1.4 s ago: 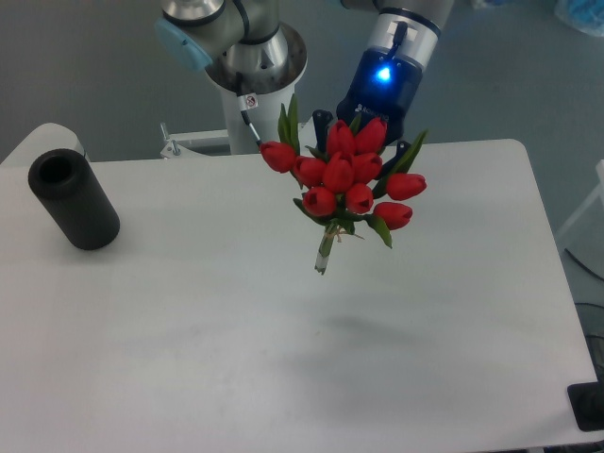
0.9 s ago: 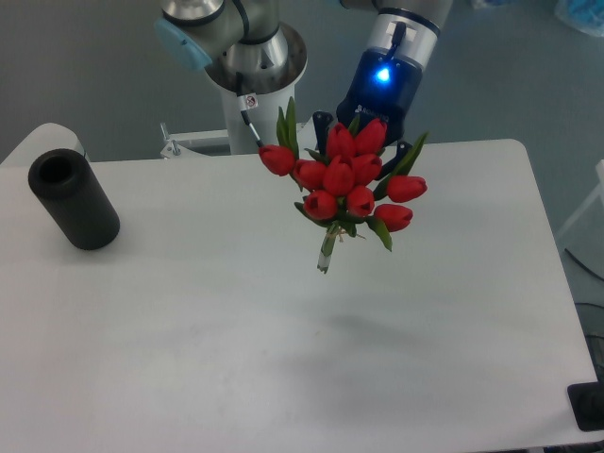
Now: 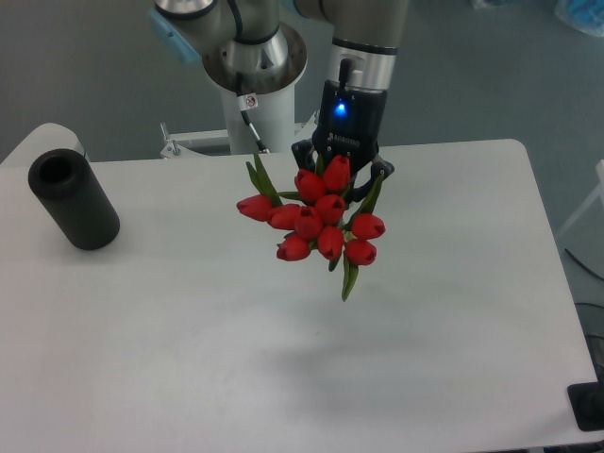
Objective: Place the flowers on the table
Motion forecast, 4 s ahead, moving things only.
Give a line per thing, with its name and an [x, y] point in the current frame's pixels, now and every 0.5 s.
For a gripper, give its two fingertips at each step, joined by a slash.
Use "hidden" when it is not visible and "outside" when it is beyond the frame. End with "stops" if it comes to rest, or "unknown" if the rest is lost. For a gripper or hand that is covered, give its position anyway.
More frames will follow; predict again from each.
red tulip bouquet: [319, 219] [292, 247] [271, 273] [264, 292] [264, 301] stops
gripper: [333, 227]/[325, 224] [327, 232]/[321, 230] [287, 264]/[283, 260] [277, 281]/[273, 276] [293, 298]/[267, 269] [359, 284]/[325, 249] [453, 231]/[414, 188] [506, 191]/[471, 147] [506, 192]/[469, 149]

